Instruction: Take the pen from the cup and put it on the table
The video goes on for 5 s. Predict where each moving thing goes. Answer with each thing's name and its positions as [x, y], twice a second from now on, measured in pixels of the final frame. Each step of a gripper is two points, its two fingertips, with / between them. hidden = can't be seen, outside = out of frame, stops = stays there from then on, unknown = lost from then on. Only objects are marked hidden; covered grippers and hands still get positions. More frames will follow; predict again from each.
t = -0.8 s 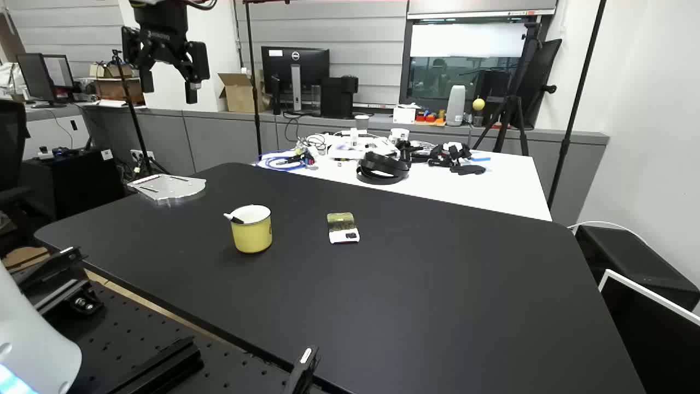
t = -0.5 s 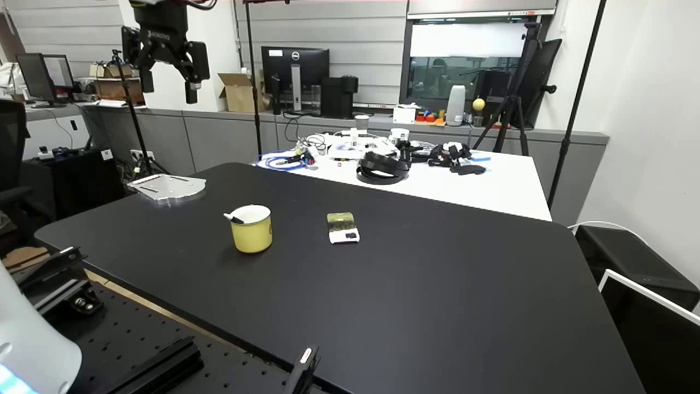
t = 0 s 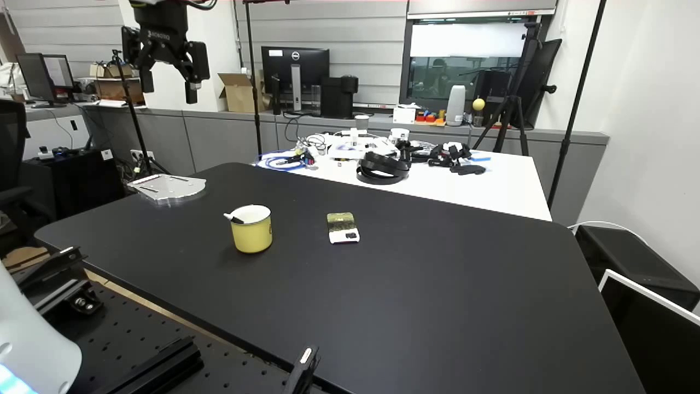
gripper: [192, 102]/[151, 92] [196, 101]/[155, 92] [221, 103]/[184, 97] [239, 126]/[208, 118] [251, 166]/[223, 156] [248, 191]/[221, 181] [241, 206]/[215, 194] [242, 216]/[217, 204] [246, 223]/[222, 211] [238, 225]/[227, 220] [231, 219]/[227, 218]

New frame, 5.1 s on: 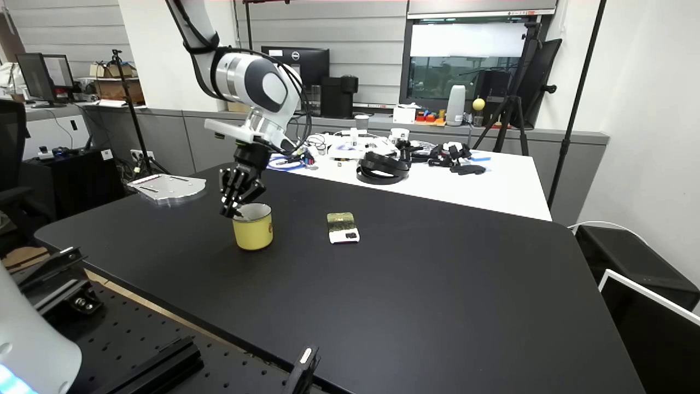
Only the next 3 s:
black and white pen: [241, 219] [233, 181] [239, 157] [230, 163] [235, 191] [237, 213] [235, 218]
gripper: [230, 217]/[226, 215] [219, 180]/[215, 178] [227, 153]/[223, 152] [222, 169]/[218, 168] [225, 201]/[221, 200] [234, 216]/[228, 215] [241, 206]/[221, 203]

